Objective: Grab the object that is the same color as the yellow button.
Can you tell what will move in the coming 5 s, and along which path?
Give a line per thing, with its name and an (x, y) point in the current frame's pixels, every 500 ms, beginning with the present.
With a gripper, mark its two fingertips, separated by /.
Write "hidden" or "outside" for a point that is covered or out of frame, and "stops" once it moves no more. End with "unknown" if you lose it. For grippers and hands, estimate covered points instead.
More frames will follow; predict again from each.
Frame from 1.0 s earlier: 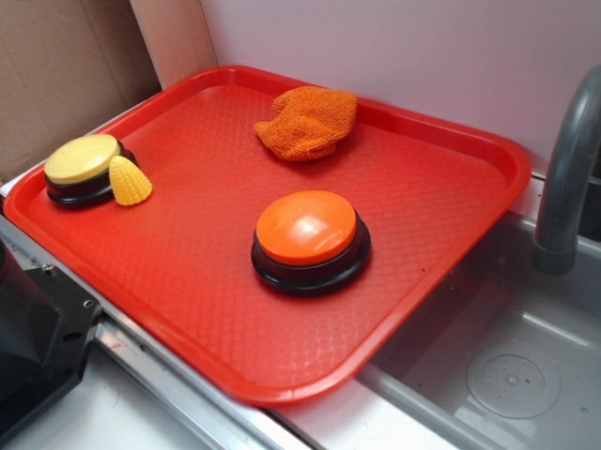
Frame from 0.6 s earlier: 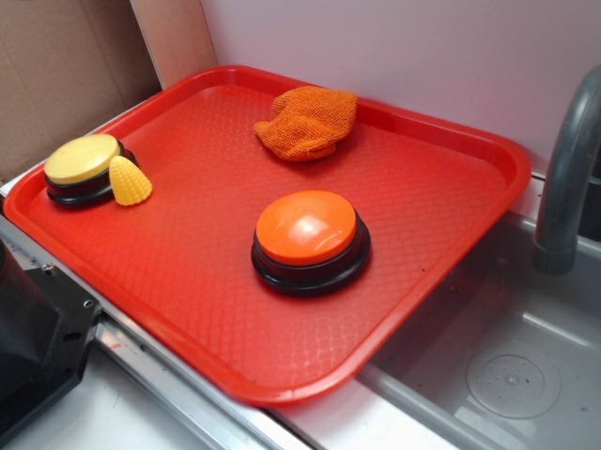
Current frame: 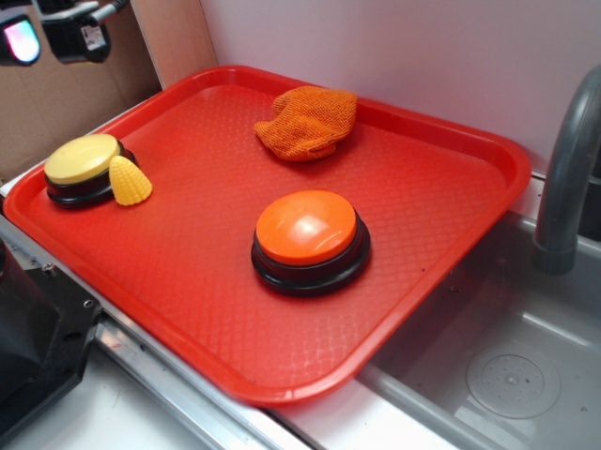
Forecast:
yellow toy corn: (130, 182) (130, 182) (130, 182) (130, 182) (130, 182) (131, 179) (133, 176) (133, 175) (133, 175) (134, 175) (141, 126)
robot's right gripper: (26, 66)/(84, 65) (4, 108)/(77, 87) (54, 151)/(120, 122) (75, 179)/(138, 150) (113, 194)/(157, 175) (131, 200)/(151, 192) (105, 177)/(137, 159) (99, 183)/(157, 146) (105, 192)/(163, 160) (121, 188)/(159, 168) (132, 158)/(174, 147)

